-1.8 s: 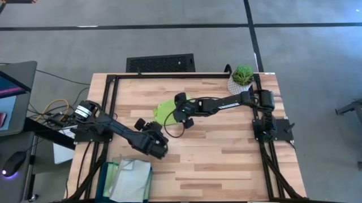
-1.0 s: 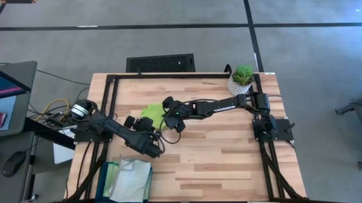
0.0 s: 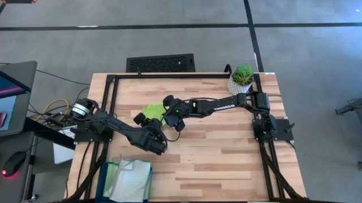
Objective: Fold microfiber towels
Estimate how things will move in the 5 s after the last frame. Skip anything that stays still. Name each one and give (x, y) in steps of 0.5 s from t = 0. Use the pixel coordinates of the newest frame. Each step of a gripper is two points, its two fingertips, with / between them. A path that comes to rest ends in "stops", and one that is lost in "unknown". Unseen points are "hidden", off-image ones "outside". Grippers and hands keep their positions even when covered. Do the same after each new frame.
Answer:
robot's left gripper: (154, 119)/(158, 122) (159, 119)/(162, 123) (157, 117)/(161, 121) (159, 115)/(162, 119) (160, 119)/(162, 124) (162, 118)/(164, 123) (162, 119)/(163, 121) (161, 120)/(161, 120) (160, 122)/(160, 122) (160, 121)/(160, 121) (147, 121)/(147, 121)
robot's right gripper: (163, 115)/(163, 115) (163, 115)/(163, 115) (163, 115)/(163, 115) (164, 115)/(163, 115) (163, 116)/(163, 116) (163, 118)/(163, 118) (163, 119)/(163, 118) (164, 118)/(164, 117) (168, 120)/(165, 115) (180, 119)/(177, 112) (189, 123)/(187, 117)

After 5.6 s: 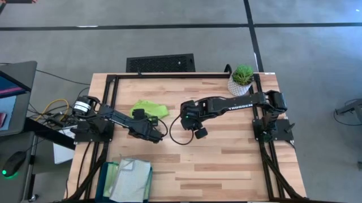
lime green microfiber towel: (148, 112) (144, 110) (141, 109) stops
robot's left gripper: (142, 115)/(142, 115) (132, 114)/(132, 114) (131, 115)/(132, 115) (130, 114)/(133, 114) (128, 109)/(131, 110) (129, 115)/(131, 116) stops
robot's right gripper: (189, 126)/(187, 121) (189, 127)/(187, 121) (189, 127)/(187, 121) (188, 126)/(186, 121) (177, 117)/(175, 111) (159, 120)/(157, 115) (149, 116)/(147, 111) stops

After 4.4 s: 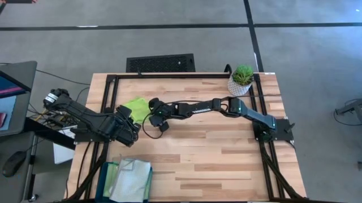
robot's left gripper: (128, 116)/(131, 117) (128, 116)/(131, 117) (128, 116)/(131, 117) (128, 116)/(131, 117) (128, 116)/(131, 118) (128, 116)/(131, 118) (128, 116)/(131, 118) (131, 118)/(133, 120) (137, 118)/(139, 120) (139, 120)/(141, 122) (137, 110)/(139, 112)
robot's right gripper: (150, 118)/(148, 115) (151, 118)/(149, 114) (150, 114)/(148, 111) (149, 121)/(147, 117) (149, 117)/(148, 113) (151, 114)/(149, 110) (149, 109)/(148, 105) (151, 108)/(150, 104) (159, 120)/(157, 116) stops

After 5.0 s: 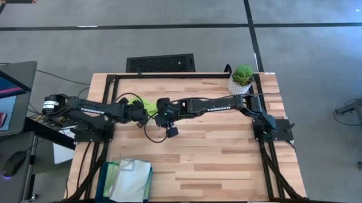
robot's left gripper: (137, 110)/(139, 112) (131, 100)/(133, 102) (138, 105)/(140, 107) (140, 110)/(142, 113) (138, 101)/(140, 104) (134, 101)/(136, 103) (134, 115)/(136, 118) (134, 120)/(135, 125) (135, 114)/(137, 119) (140, 115)/(141, 120) (137, 112)/(139, 117)

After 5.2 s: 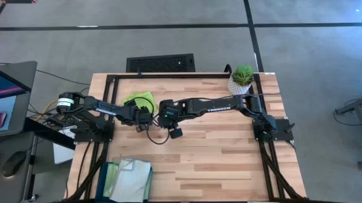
lime green microfiber towel: (139, 105) (139, 105) (136, 124) (133, 143) (131, 162) (128, 170) (127, 176) stops
robot's left gripper: (136, 112)/(139, 117) (138, 116)/(138, 116) (138, 125)/(138, 125) (132, 143)/(132, 143) (122, 166)/(122, 166) (117, 178)/(117, 178) (117, 190)/(117, 190) (119, 190)/(119, 191) (119, 188)/(117, 194) (121, 184)/(118, 191) (131, 145)/(131, 145)
robot's right gripper: (164, 124)/(163, 120) (171, 122)/(170, 118) (177, 132)/(175, 128) (174, 135)/(173, 130) (168, 133)/(168, 127) (165, 132)/(165, 126) (165, 131)/(165, 126) (165, 132)/(165, 126) (165, 132)/(165, 127) (168, 136)/(168, 130) (184, 122)/(184, 122)

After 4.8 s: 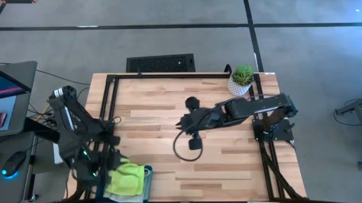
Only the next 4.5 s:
robot's left gripper: (129, 161)/(128, 164) (130, 132)/(130, 132) (125, 114)/(125, 114) (130, 114)/(130, 114) (137, 118)/(137, 118) stops
robot's right gripper: (176, 129)/(176, 125) (195, 118)/(195, 117) (210, 115)/(210, 114) (214, 116)/(214, 115) (216, 120)/(216, 119) (214, 126)/(214, 124) (214, 128)/(214, 127) stops

